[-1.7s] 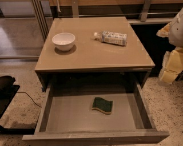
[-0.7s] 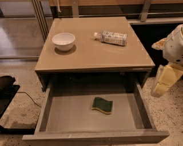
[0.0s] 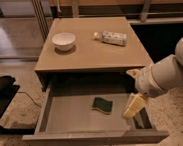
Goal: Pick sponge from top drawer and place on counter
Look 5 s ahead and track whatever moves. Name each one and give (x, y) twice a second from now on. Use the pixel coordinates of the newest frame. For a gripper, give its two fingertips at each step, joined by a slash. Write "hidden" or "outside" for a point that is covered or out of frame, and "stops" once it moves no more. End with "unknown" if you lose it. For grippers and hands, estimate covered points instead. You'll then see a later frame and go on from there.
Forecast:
robot gripper: (127, 72)/(124, 117) (118, 81)/(113, 123) (113, 87)/(106, 127) (108, 90)/(100, 129) (104, 93)/(95, 131) (104, 92)/(94, 130) (105, 89)/(96, 126) (107, 86)/(97, 123) (109, 87)/(98, 122) (110, 90)/(98, 124) (107, 94)/(96, 128)

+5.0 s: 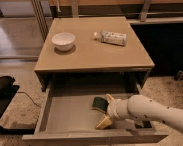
green and yellow sponge: (102, 105) (102, 105) (102, 106) (100, 108) (100, 108) (100, 109) (99, 110) (100, 106) (101, 96) (102, 85) (105, 72)
robot gripper: (107, 94)/(96, 128) (106, 96)/(96, 126) (105, 99)/(97, 121) (103, 101)/(97, 116) (102, 102)/(97, 114) (101, 103)/(97, 114) (99, 107)/(98, 113) (100, 102)/(99, 108) (101, 92)/(100, 98) (102, 81)/(101, 87) (105, 69)/(103, 75)

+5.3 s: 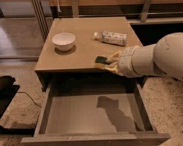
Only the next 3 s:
green and yellow sponge: (106, 64) (106, 54) (106, 50) (103, 53) (102, 55) (102, 56) (102, 58)
robot gripper: (106, 61)/(105, 67) (105, 52)/(104, 57) (106, 47)/(104, 53) (103, 50)/(102, 55) (103, 50)/(101, 57) (104, 47)/(100, 60) (104, 45)/(99, 62)

